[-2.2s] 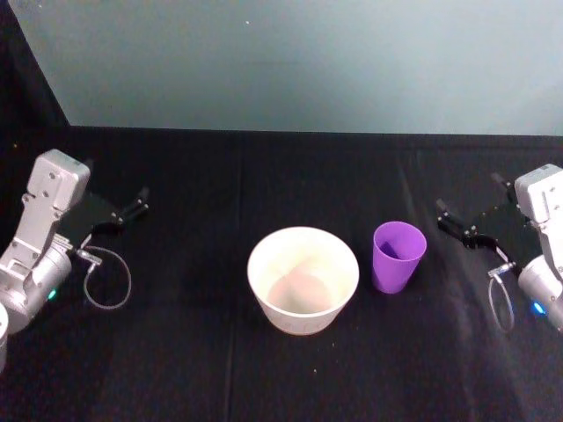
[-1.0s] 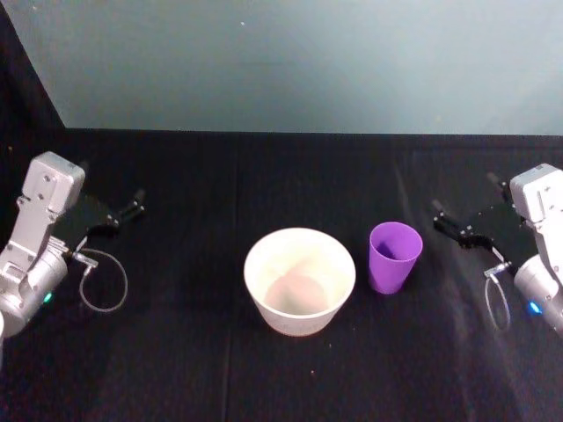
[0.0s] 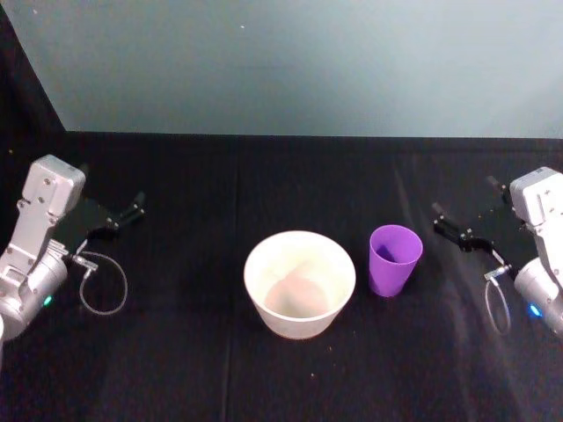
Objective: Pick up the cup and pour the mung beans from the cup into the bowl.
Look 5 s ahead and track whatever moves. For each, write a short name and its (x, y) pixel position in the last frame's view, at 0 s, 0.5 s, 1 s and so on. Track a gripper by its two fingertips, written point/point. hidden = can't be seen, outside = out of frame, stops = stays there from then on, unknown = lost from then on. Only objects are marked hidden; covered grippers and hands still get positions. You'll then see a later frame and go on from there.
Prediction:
robot's right gripper: (437, 205)/(488, 178) (462, 219)/(516, 194) (469, 260)/(517, 234) (427, 290)/(468, 256) (396, 287)/(436, 253) (374, 273)/(414, 240) (368, 259)/(410, 230) (363, 257)/(405, 229) (360, 254)/(402, 227) (361, 254)/(401, 228) (364, 251)/(395, 230)

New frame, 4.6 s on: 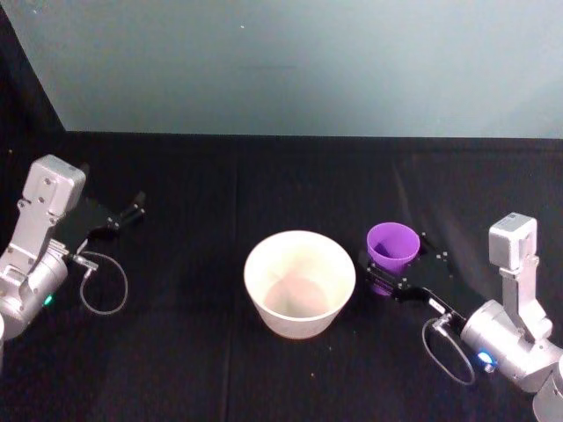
purple plastic cup: (391, 258) (391, 254) (402, 228) (419, 176) (429, 153) (432, 145) (432, 146) (432, 146) (432, 146) stops
robot's right gripper: (361, 253)/(399, 229) (364, 250)/(395, 230) (373, 229)/(405, 208) (390, 170)/(425, 150) (401, 137)/(439, 116) stops

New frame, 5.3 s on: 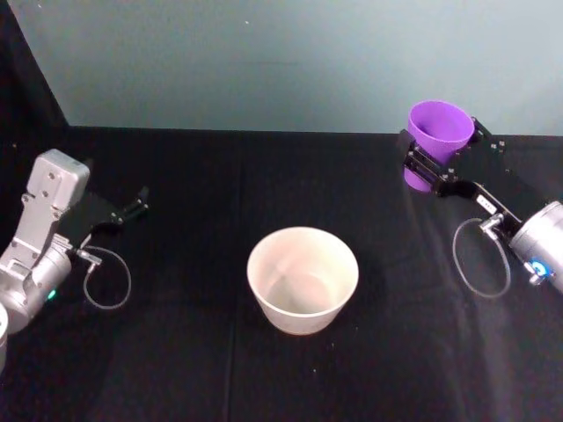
purple plastic cup: (436, 142) (436, 142) (436, 146) (436, 147) (436, 147) (433, 146) (432, 146) (432, 144) (432, 142) (432, 142) (424, 143)

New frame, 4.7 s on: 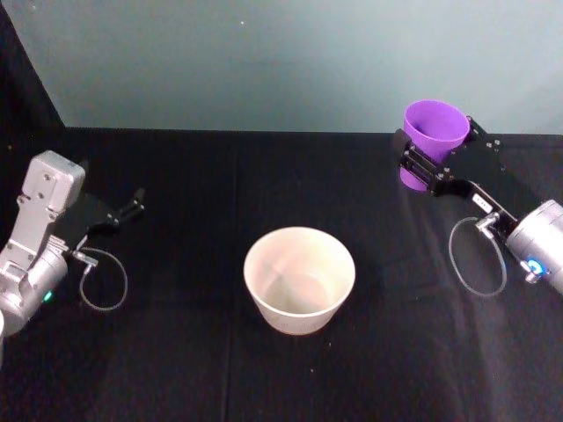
purple plastic cup: (432, 142) (419, 143) (399, 165) (377, 195) (371, 208) (374, 210) (375, 212) (371, 212) (364, 213) (358, 217) (357, 218)
mung beans: hidden hidden (392, 190) (385, 205) (381, 215) (383, 215) (381, 217) (374, 219) (364, 222) (355, 227) (353, 229)
robot's right gripper: (400, 137)/(439, 116) (394, 135)/(432, 112) (366, 164)/(401, 134) (345, 207)/(374, 167) (345, 228)/(367, 186) (347, 228)/(364, 186) (348, 226)/(360, 186) (344, 228)/(352, 190) (340, 228)/(344, 192) (335, 232)/(337, 197) (335, 234)/(336, 201)

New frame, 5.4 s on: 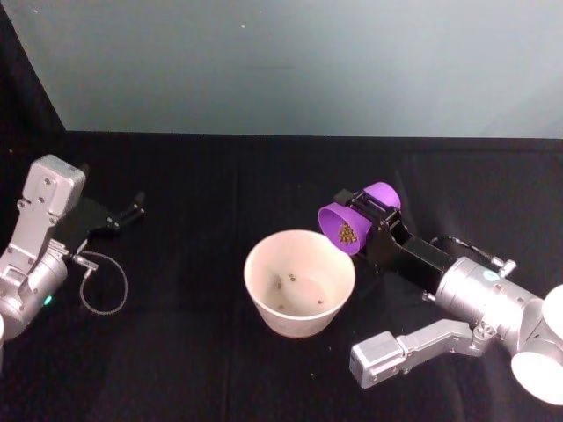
purple plastic cup: (357, 218) (359, 218) (361, 218) (361, 217) (357, 217) (353, 215) (353, 213) (355, 211) (361, 208) (387, 204) (413, 200)
mung beans: (351, 231) (351, 233) (350, 235) (338, 248) (308, 273) (298, 284) (295, 290) stops
robot's right gripper: (336, 232)/(336, 200) (340, 231)/(339, 198) (340, 236)/(337, 205) (341, 238)/(337, 207) (337, 236)/(332, 206) (335, 234)/(327, 206) (334, 229)/(325, 203) (335, 227)/(324, 205) (335, 224)/(322, 207) (347, 213)/(348, 184) (381, 212)/(411, 172)

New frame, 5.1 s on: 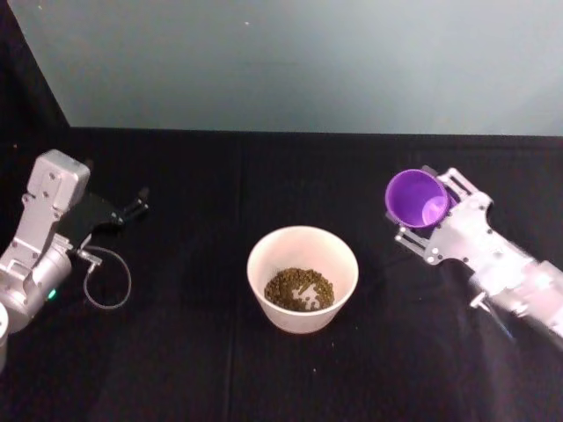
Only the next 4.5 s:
purple plastic cup: (419, 200) (443, 230) (422, 247) (403, 252) (398, 257) (393, 262) (397, 262) (401, 260) stops
robot's right gripper: (389, 215)/(422, 175) (419, 238)/(453, 209) (389, 249)/(419, 221) (376, 253)/(405, 227) (368, 254)/(397, 229) (366, 257)/(399, 227) (366, 256)/(405, 222) (418, 205)/(469, 174) (506, 188)/outside (508, 195)/outside

